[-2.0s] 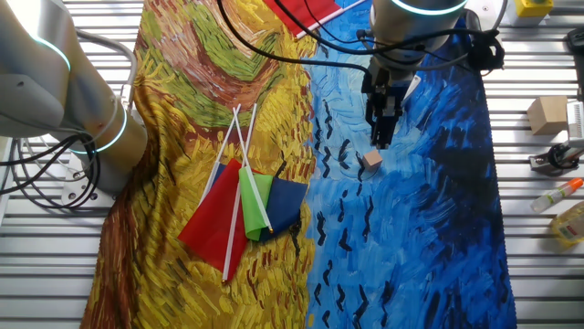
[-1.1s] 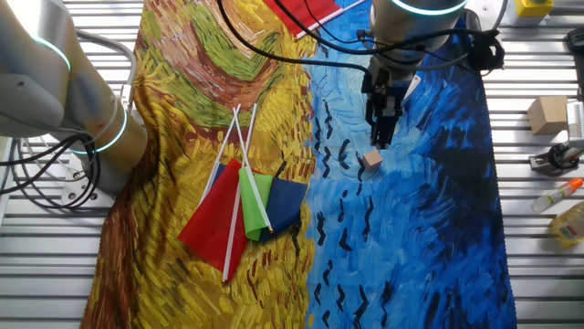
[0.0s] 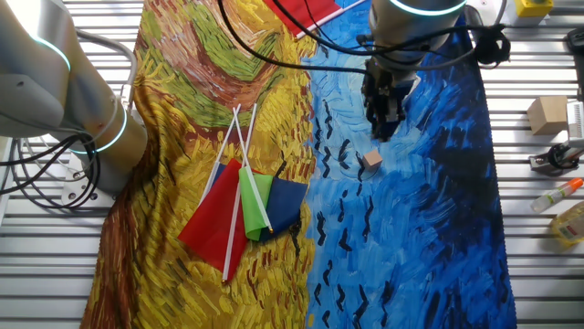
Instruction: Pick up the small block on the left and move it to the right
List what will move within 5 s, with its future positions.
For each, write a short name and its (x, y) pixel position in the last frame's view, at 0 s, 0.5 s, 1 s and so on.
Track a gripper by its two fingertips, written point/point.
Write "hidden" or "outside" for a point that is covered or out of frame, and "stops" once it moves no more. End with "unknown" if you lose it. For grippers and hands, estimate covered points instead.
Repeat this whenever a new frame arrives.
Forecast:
gripper: (368, 106)/(376, 138) (369, 119)/(374, 127) (371, 123)/(371, 123) (371, 123)/(371, 123) (372, 123)/(372, 123) (372, 123)/(372, 123) (371, 122)/(371, 122) (372, 121)/(373, 123) (368, 113)/(380, 129) (369, 113)/(380, 129) (374, 120)/(376, 122)

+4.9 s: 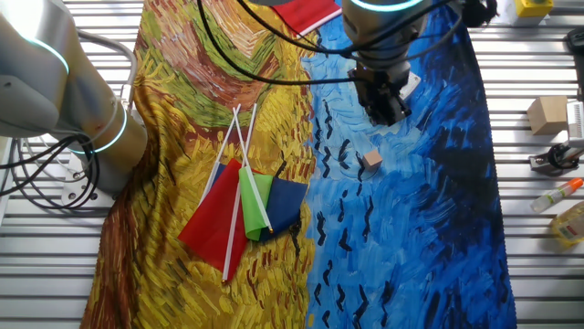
gripper: (373, 118)/(378, 125) (377, 121)/(377, 121) (377, 120)/(377, 120) (377, 120)/(377, 120) (378, 121)/(378, 121) (376, 121)/(376, 121) (376, 121)/(376, 121) (376, 121)/(377, 122) (371, 113)/(381, 129) (373, 118)/(383, 135) (376, 127)/(386, 144)

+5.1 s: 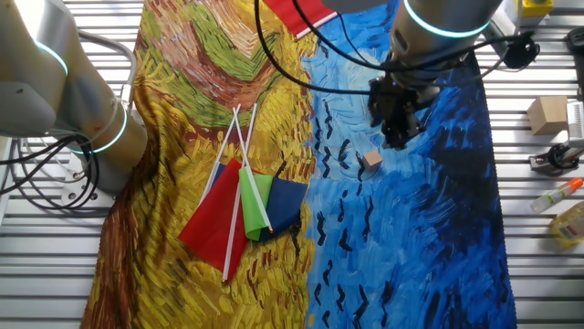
gripper: (376, 129)/(386, 146) (376, 136)/(385, 152) (376, 141)/(385, 156) (374, 143)/(383, 159) (371, 142)/(384, 165) (370, 144)/(383, 166) (371, 148)/(380, 164) stops

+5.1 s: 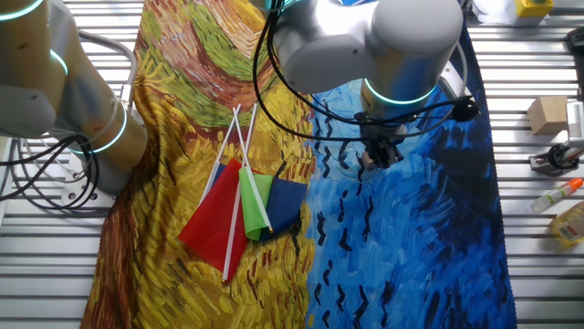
small wooden block: (370, 159) (373, 156) (376, 153) (387, 136) (399, 114) (402, 110) (403, 110) (403, 110) (403, 110) (404, 105) (401, 81)
gripper: (370, 154)/(375, 164) (372, 152)/(377, 162) (377, 147)/(383, 157) (389, 138)/(394, 148) (400, 111)/(405, 121) (405, 104)/(409, 115) (405, 104)/(408, 115) (405, 104)/(408, 115) (404, 104)/(409, 114) (404, 104)/(410, 114) (406, 89)/(412, 99)

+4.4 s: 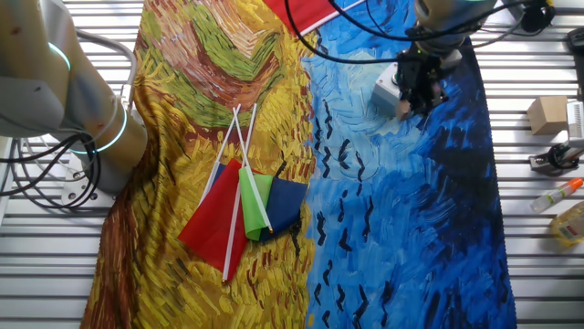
small wooden block: (404, 110) (401, 86) (398, 61) (395, 42) (391, 40) (387, 39) (383, 41) (379, 44) stops
gripper: (404, 104)/(410, 114) (406, 96)/(412, 106) (402, 63)/(407, 72) (395, 32)/(399, 41) (392, 25)/(394, 35) (389, 32)/(391, 41) (382, 39)/(385, 48) (378, 42)/(381, 50) stops

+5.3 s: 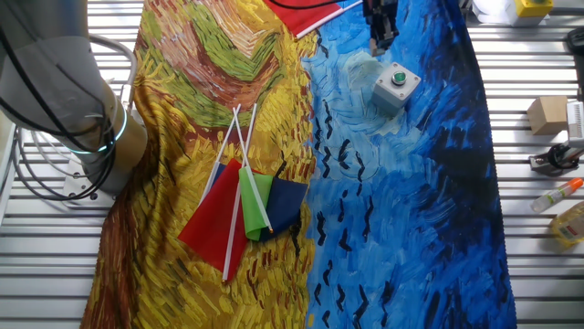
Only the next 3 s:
gripper: (377, 43)/(380, 51) (377, 43)/(380, 51) (376, 40)/(381, 53) (379, 39)/(385, 52) (388, 27)/(394, 40) (393, 14)/(400, 28) (392, 15)/(396, 24)

